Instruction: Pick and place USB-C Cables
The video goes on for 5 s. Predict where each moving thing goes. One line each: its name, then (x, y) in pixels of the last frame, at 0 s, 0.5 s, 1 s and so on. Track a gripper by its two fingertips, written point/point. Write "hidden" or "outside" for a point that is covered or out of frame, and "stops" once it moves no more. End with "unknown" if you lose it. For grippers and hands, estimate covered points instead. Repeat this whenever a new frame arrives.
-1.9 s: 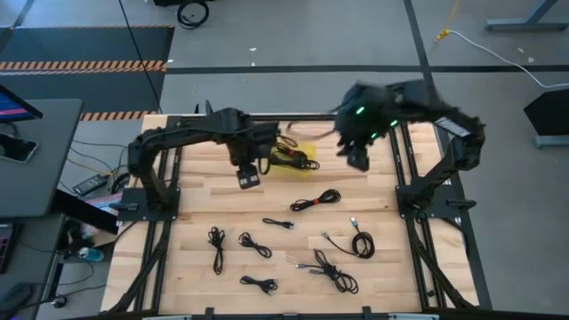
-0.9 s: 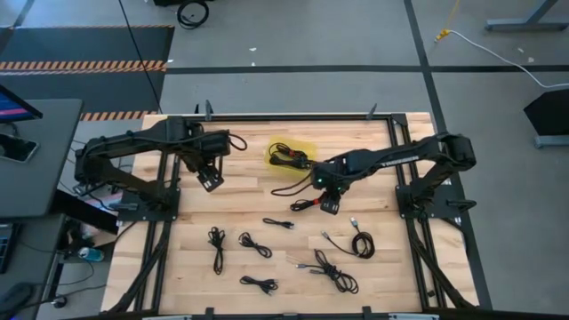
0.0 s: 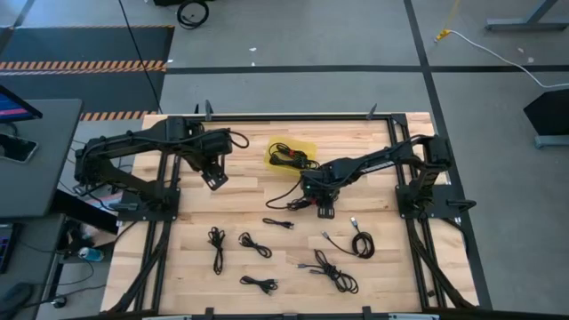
black cable with red strap: (311, 200) (303, 201) (291, 150) (290, 150) (290, 151) (293, 152) stops
robot's left gripper: (210, 166)/(216, 174) (211, 166)/(217, 174) (214, 165)/(220, 173) (214, 165)/(220, 173) (217, 165)/(223, 172) (217, 165)/(223, 172) (217, 165)/(223, 172) (234, 163)/(238, 172) (263, 184)/(262, 194) (276, 219)/(273, 229) (280, 216)/(278, 225)
robot's right gripper: (320, 206)/(321, 199) (313, 205)/(313, 204) (300, 154)/(300, 153) (301, 151)/(301, 150) (299, 154)/(299, 153) (301, 156)/(301, 155) (301, 151)/(302, 146) (305, 130)/(305, 124) (329, 99)/(331, 92) (348, 87)/(350, 79) (348, 87)/(350, 78)

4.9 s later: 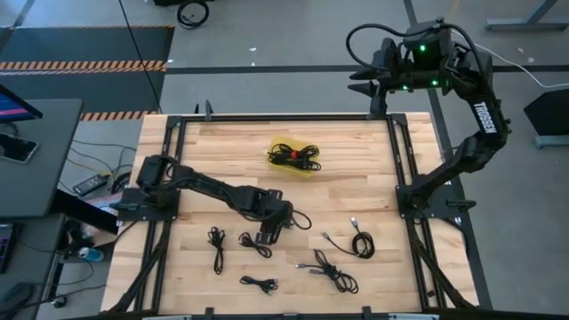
small thin black cable bundle: (278, 223) (278, 223) hidden hidden hidden (285, 150) (286, 153) (287, 155) stops
robot's left gripper: (280, 217)/(278, 226) (278, 221)/(276, 230) (277, 220)/(277, 224) (277, 178)/(277, 178) (286, 149)/(286, 150) (285, 150)/(285, 151) (286, 152)/(286, 153) (287, 152)/(287, 153) (288, 157)/(288, 158) (289, 141)/(289, 149) (238, 172)/(244, 176)

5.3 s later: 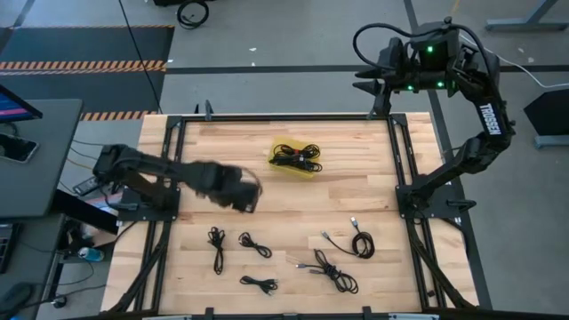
black figure-eight cable bundle: (255, 245) (255, 245) (255, 245) (255, 245) (255, 245) (269, 230) (273, 210) (280, 149) (287, 149) (293, 149) (292, 151)
robot's left gripper: (230, 200)/(239, 203) (212, 241)/(221, 240) (245, 229)/(248, 236) (246, 238)/(243, 246) (251, 241)/(247, 249) (262, 232)/(260, 239) (267, 214)/(266, 216) (277, 151)/(277, 153) (286, 150)/(286, 151) (290, 146)/(290, 147) (287, 150)/(287, 152)
robot's right gripper: (353, 85)/(355, 77) (348, 86)/(350, 77) (342, 98)/(344, 90) (345, 100)/(346, 92) (345, 100)/(346, 92) (344, 101)/(346, 93) (344, 101)/(345, 93) (344, 100)/(345, 92) stops

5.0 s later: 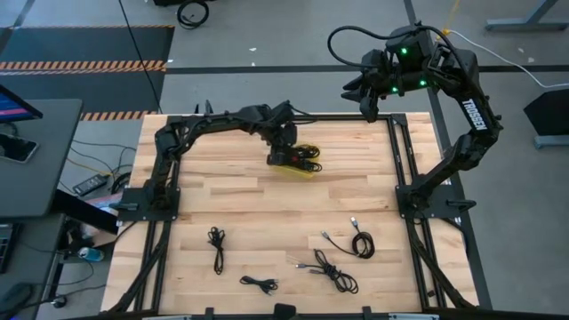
short black bundled cable: (259, 284) (259, 284) (259, 284) (259, 284) (259, 284) (259, 284) (259, 284) (259, 284) (259, 284) (259, 284) (263, 274)
robot's left gripper: (287, 149)/(287, 151) (285, 148)/(285, 150) (286, 148)/(286, 155) (276, 140)/(279, 147) (252, 197)/(253, 205) (262, 250)/(262, 260) (256, 275)/(255, 283) (249, 280)/(246, 293) (262, 264)/(258, 278) (259, 275)/(255, 289) (261, 270)/(260, 276)

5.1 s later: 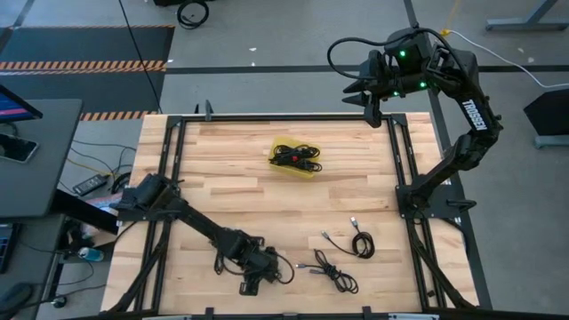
short black bundled cable: (264, 270) (280, 212) (283, 146) (284, 146) (288, 153) stops
robot's left gripper: (262, 269)/(262, 271) (275, 216)/(276, 218) (279, 135)/(280, 136) (283, 149)/(283, 150) (289, 152)/(289, 153) (292, 144)/(292, 149) (284, 126)/(284, 135) (259, 139)/(260, 147) (261, 138)/(261, 147) stops
robot's right gripper: (343, 101)/(344, 93) (343, 101)/(344, 92) (343, 99)/(344, 91) (340, 94)/(342, 87) (339, 93)/(341, 86) (338, 93)/(341, 86) (348, 123)/(350, 117) (353, 189)/(356, 184) (363, 221)/(369, 218) (368, 239)/(376, 235) (361, 245)/(373, 239)

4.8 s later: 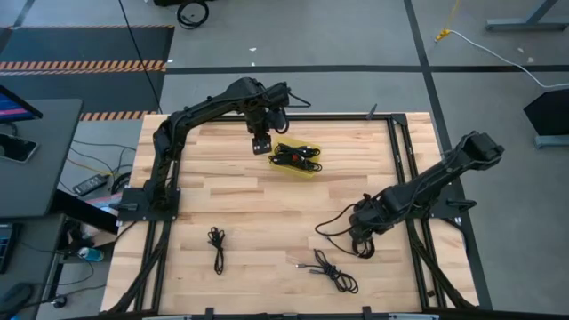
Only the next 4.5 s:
black cable with red strap: (295, 156) (295, 156) (295, 156) (295, 156) (295, 156) (298, 158) (302, 159) (305, 156) stops
small thin black cable bundle: (289, 159) (289, 159) (289, 159) (289, 159) (289, 159) (292, 160) (297, 161) (299, 159) stops
short black bundled cable: (289, 155) (289, 155) (289, 155) (289, 155) (289, 155) (291, 156) (296, 157) (298, 155) stops
coiled black cable with silver plugs: (356, 242) (358, 243) (356, 237) (337, 197) (315, 165) (304, 159) (308, 160) (309, 156) (310, 153) (308, 151)
yellow plastic bin: (294, 157) (294, 157) (294, 157) (294, 157) (294, 157) (297, 159) (302, 160) (304, 157) stops
thick black cable bundle: (297, 164) (297, 164) (297, 164) (297, 164) (297, 164) (301, 164) (307, 163) (309, 160) stops
robot's right gripper: (364, 239)/(376, 234) (364, 248)/(375, 242) (370, 243)/(371, 243) (344, 202)/(345, 201) (324, 157)/(325, 156) (304, 157)/(304, 157) (320, 149)/(320, 148) (320, 149)/(321, 146) (318, 140)/(321, 135) (316, 134)/(318, 129)

